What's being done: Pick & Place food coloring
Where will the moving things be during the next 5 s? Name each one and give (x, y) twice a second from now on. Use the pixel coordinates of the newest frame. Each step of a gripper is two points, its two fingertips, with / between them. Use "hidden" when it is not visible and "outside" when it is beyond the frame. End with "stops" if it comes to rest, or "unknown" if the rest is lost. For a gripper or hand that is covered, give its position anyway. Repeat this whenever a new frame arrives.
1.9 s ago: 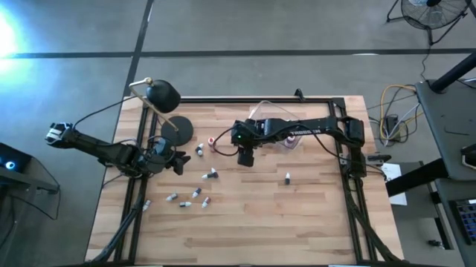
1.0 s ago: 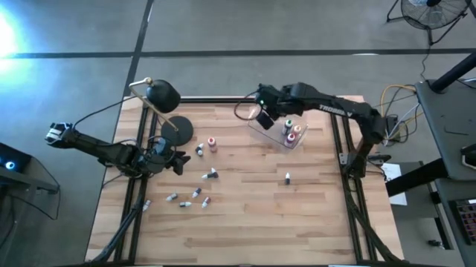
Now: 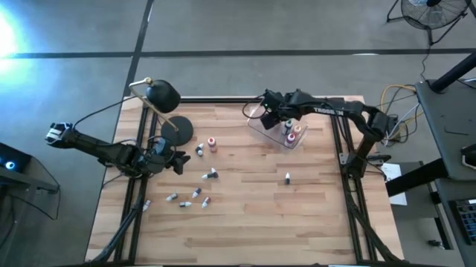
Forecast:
large red food coloring bottle: (212, 145) (212, 145) (212, 145) (212, 145) (212, 145) (212, 144) (222, 137) (253, 117) (260, 119) (258, 123) (258, 124)
robot's left gripper: (186, 153)/(190, 156) (186, 153)/(190, 156) (187, 151)/(191, 155) (197, 139)/(201, 145) (207, 137)/(210, 144) (214, 138)/(217, 145) (222, 130)/(223, 134) (258, 106)/(260, 110) (261, 113)/(262, 117) (258, 120)/(260, 124) (253, 117)/(257, 124)
robot's right gripper: (275, 117)/(281, 114) (273, 110)/(281, 105) (225, 122)/(228, 113) (259, 120)/(265, 111) (274, 123)/(280, 115) (274, 125)/(280, 117) (275, 123)/(282, 115) (297, 123)/(304, 117) (298, 132)/(305, 126) stops

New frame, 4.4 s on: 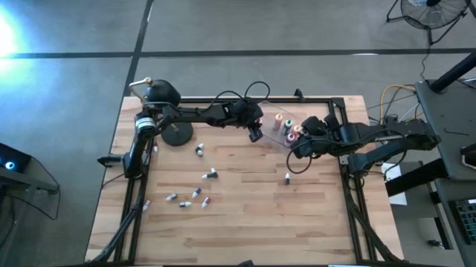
small green food coloring bottle: (287, 179) hidden hidden hidden hidden hidden (277, 133) hidden hidden (280, 133) (280, 133)
robot's left gripper: (259, 120)/(261, 123) (254, 118)/(257, 124) (251, 118)/(254, 126) (227, 133)/(231, 142) (201, 148)/(206, 154) (186, 159)/(190, 165) (180, 171)/(184, 176) (188, 172)/(191, 179) (185, 172)/(188, 178) (174, 173)/(177, 180) (170, 175)/(172, 182)
robot's right gripper: (299, 132)/(306, 127) (298, 133)/(306, 127) (296, 166)/(305, 162) (285, 179)/(294, 176) (286, 181)/(291, 180) (271, 147)/(274, 146) (270, 122)/(277, 120) (261, 138)/(267, 134) (226, 159)/(230, 156) (213, 173)/(219, 167) (213, 177)/(220, 171)

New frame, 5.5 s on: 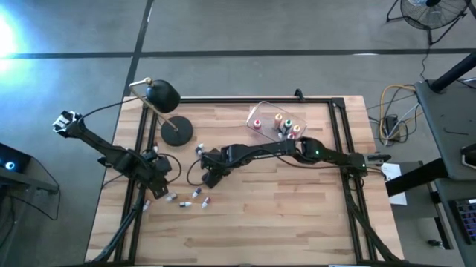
robot's left gripper: (168, 176)/(170, 183) (168, 176)/(171, 182) (169, 177)/(172, 183) (166, 185)/(169, 191) (166, 187)/(169, 192) (170, 183)/(173, 189) (171, 181)/(175, 187) (170, 184)/(173, 190) (158, 188)/(160, 196) (159, 186)/(161, 193) (161, 184)/(164, 191)
robot's right gripper: (218, 175)/(222, 171) (216, 166)/(218, 164) (255, 125)/(257, 123) (278, 127)/(283, 123) (268, 124)/(273, 117) (291, 142)/(296, 137) (294, 152)/(294, 144) (299, 154)/(299, 147) (297, 158)/(297, 152) (297, 158)/(298, 152) (303, 153)/(302, 147)

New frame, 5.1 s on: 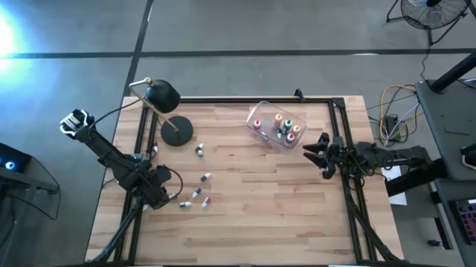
robot's left gripper: (161, 183)/(165, 190) (162, 182)/(166, 189) (162, 182)/(166, 189) (164, 191)/(167, 199) (162, 195)/(165, 202) (151, 167)/(158, 171) (154, 148)/(161, 151) (156, 146)/(162, 148) (152, 148)/(153, 148) (154, 145)/(154, 145) (156, 139)/(156, 139)

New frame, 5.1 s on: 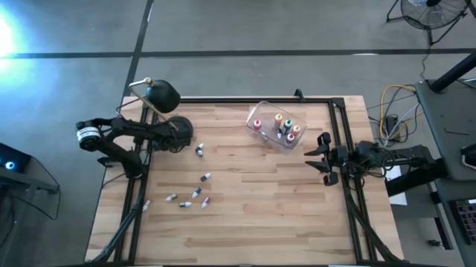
robot's left gripper: (155, 141)/(155, 141) (160, 143)/(160, 143) (159, 134)/(159, 134) (161, 141)/(161, 141) (174, 143)/(174, 143) (180, 154)/(180, 154) (176, 145)/(179, 146) (168, 153)/(175, 153) (172, 157)/(177, 158) (199, 142)/(200, 142) (253, 103)/(255, 103)

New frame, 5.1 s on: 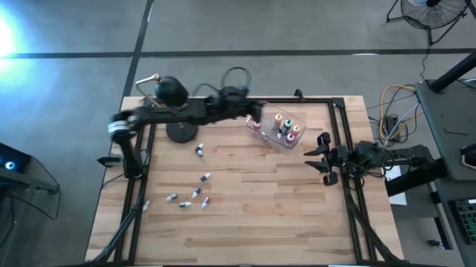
robot's left gripper: (261, 103)/(263, 104) (270, 114)/(273, 116) (271, 106)/(276, 110) (257, 109)/(262, 113) (239, 129)/(243, 135) (203, 150)/(207, 155) (194, 153)/(199, 155) (195, 153)/(199, 157) (199, 150)/(203, 154) (203, 152)/(204, 152) (209, 147)/(210, 147)

